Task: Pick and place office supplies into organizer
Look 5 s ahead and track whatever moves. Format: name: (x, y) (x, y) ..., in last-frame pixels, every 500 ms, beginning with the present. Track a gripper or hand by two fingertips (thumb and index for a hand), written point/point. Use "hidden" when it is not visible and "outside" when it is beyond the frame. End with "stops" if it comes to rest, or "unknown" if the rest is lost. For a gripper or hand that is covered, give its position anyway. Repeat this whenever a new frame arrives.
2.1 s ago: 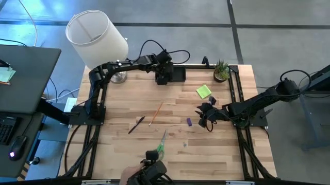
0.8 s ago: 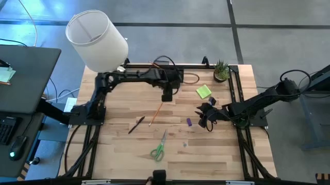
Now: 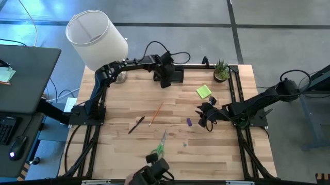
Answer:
hand on the left: (138, 180)/(141, 171) (138, 180)/(142, 170) (139, 179)/(142, 169) (139, 181)/(143, 171) (139, 182)/(143, 172) (145, 184)/(148, 177) outside outside outside outside outside
robot's left gripper: (169, 78)/(169, 78) (169, 80)/(169, 80) (170, 77)/(170, 77) (170, 78)/(170, 78) (169, 79)/(170, 81) (172, 78)/(172, 81) (164, 94)/(164, 94) (153, 108)/(153, 109) (154, 123)/(155, 125) (156, 124)/(158, 132) (155, 126)/(157, 131)

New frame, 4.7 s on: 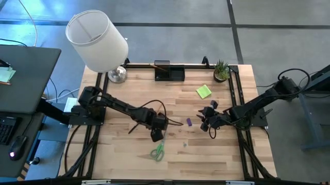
robot's left gripper: (156, 124)/(158, 131) (156, 127)/(157, 131) (157, 128)/(157, 130) (160, 109)/(160, 109) (164, 120)/(165, 122) (165, 119)/(168, 126) (163, 119)/(165, 125) (163, 120)/(164, 122) (164, 119)/(165, 121) (166, 96)/(167, 98) (161, 73)/(162, 75)

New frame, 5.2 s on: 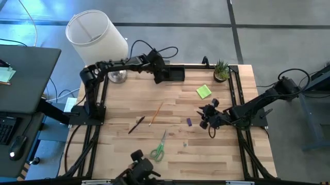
purple eraser: (189, 122) (189, 122) (189, 122) hidden hidden hidden hidden hidden hidden hidden (160, 78)
hand on the left: (131, 178)/(133, 166) (131, 179)/(133, 167) (133, 180)/(136, 169) (135, 184)/(138, 178) outside outside outside outside outside outside outside
robot's left gripper: (161, 70)/(161, 71) (161, 71)/(162, 74) (164, 68)/(167, 74) (170, 66)/(171, 71) (156, 64)/(157, 69) (150, 62)/(151, 67) (146, 60)/(147, 65) (144, 62)/(145, 67) (141, 63)/(142, 68) stops
robot's right gripper: (197, 111)/(198, 108) (196, 108)/(198, 105) (192, 113)/(194, 111) (189, 120)/(191, 117) (187, 125)/(193, 120) (192, 124)/(195, 121) (184, 111)/(185, 111) (169, 79)/(169, 79) (165, 74)/(165, 74) (164, 73)/(164, 72) (172, 84)/(174, 81)

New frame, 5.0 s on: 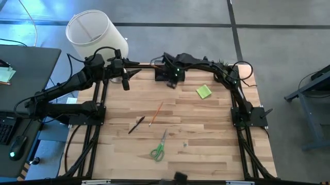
robot's right gripper: (172, 84)/(174, 81) (178, 115)/(179, 111) (177, 127)/(177, 124) (181, 132)/(180, 129) (180, 132)/(180, 129) (180, 132)/(179, 128) (179, 132)/(179, 128) (179, 131)/(179, 130) (181, 131)/(181, 130) (184, 130)/(184, 129) (183, 124)/(183, 123)

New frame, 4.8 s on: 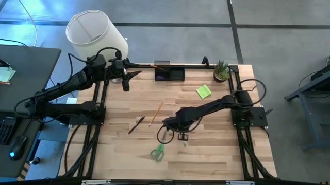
robot's right gripper: (183, 126)/(183, 126) (182, 125)/(186, 122) (181, 127)/(185, 125) (181, 131)/(185, 129) (182, 133)/(186, 131) (184, 131)/(184, 131) (182, 122)/(182, 122) (182, 115)/(182, 115) (183, 118)/(184, 115) (184, 117)/(185, 114) (184, 118)/(185, 112)

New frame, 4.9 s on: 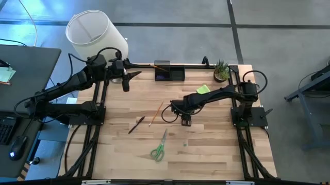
robot's right gripper: (184, 117)/(185, 112) (183, 117)/(183, 114) (184, 116)/(184, 113) (185, 117)/(185, 114) (179, 114)/(179, 112) (165, 81)/(165, 79) (165, 74)/(165, 72) (166, 74)/(166, 71) (171, 83)/(172, 79) (190, 115)/(192, 111) (181, 129)/(184, 126)

